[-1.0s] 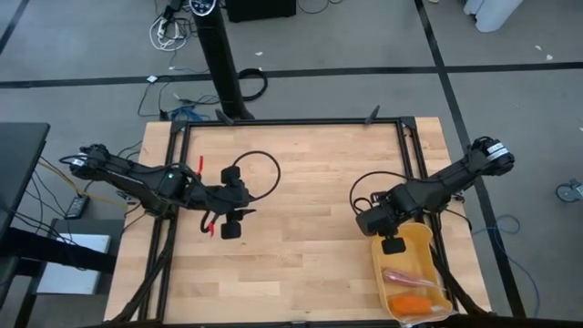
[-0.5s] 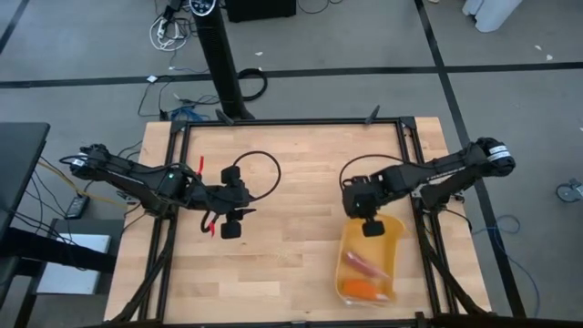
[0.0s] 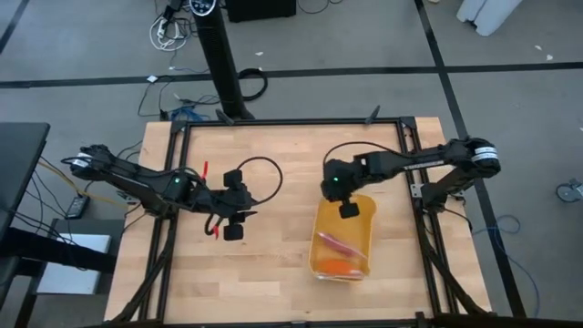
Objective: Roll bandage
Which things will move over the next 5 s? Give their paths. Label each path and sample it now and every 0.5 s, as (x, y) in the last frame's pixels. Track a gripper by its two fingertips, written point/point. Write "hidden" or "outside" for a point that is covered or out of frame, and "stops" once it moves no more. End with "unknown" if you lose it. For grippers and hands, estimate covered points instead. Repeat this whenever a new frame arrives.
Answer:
yellow plastic bin: (342, 237) (319, 218) (302, 206) (294, 203) (288, 205) (283, 206) stops
bagged pink bandage roll: (339, 245) (317, 226) (299, 214) (290, 213) (286, 215) (281, 218) stops
bagged orange bandage roll: (338, 268) (320, 248) (302, 236) (292, 233) (287, 235) (283, 237) stops
robot's left gripper: (256, 202)/(257, 212) (258, 211)/(258, 220) (255, 220)/(254, 230) (259, 224)/(259, 234) (257, 223)/(257, 228) (260, 215)/(260, 216) (261, 200)/(261, 201) (247, 190)/(247, 190) (222, 182)/(222, 183) (228, 184)/(228, 184) (227, 181)/(227, 181)
robot's right gripper: (329, 196)/(329, 196) (300, 180)/(300, 180) (282, 173)/(282, 172) (280, 171)/(279, 164) (305, 179)/(304, 177) (320, 189)/(320, 189) (313, 170)/(313, 170) (324, 178)/(324, 178) (351, 175)/(351, 175) (362, 177)/(362, 177) (366, 175)/(366, 175)

